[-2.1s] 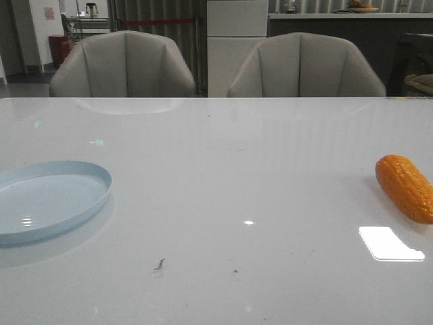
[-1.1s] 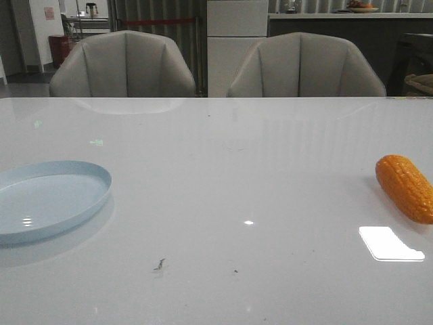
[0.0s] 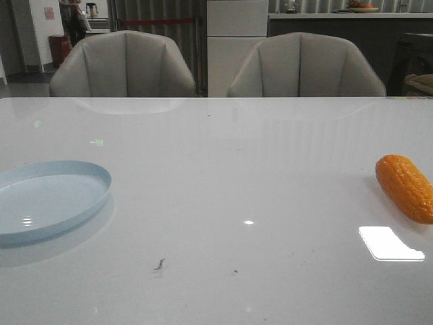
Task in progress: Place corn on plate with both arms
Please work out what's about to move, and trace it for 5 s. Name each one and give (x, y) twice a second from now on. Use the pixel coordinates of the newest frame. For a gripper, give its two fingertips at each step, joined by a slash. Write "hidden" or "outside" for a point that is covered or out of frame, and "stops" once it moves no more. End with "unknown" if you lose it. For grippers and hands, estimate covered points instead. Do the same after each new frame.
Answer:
light blue plate: (32, 202) (32, 202) (32, 202) (32, 202) (32, 202) (32, 202) (32, 202) (96, 167) (169, 144) (233, 187) (232, 204)
robot's left gripper: outside outside outside outside outside outside outside outside/(7, 162) (118, 141)/(125, 137) (167, 195)/(176, 191) (143, 178)/(173, 171)

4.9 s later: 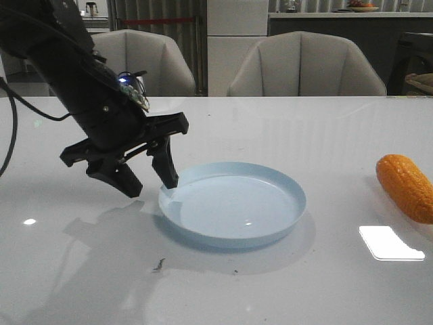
orange corn cob: (407, 189) (407, 189) (407, 189) (407, 189) (378, 155) (268, 124) (239, 172) (237, 188) stops
robot's left gripper: (144, 197)/(173, 189) (53, 18)/(86, 19) outside outside outside outside outside outside outside outside outside
robot's right gripper: outside outside (390, 121)/outside (377, 181)/(423, 184) (368, 174)/(402, 174) (232, 112)/(262, 109) (207, 181)/(237, 173) (200, 147)/(239, 139) outside outside outside

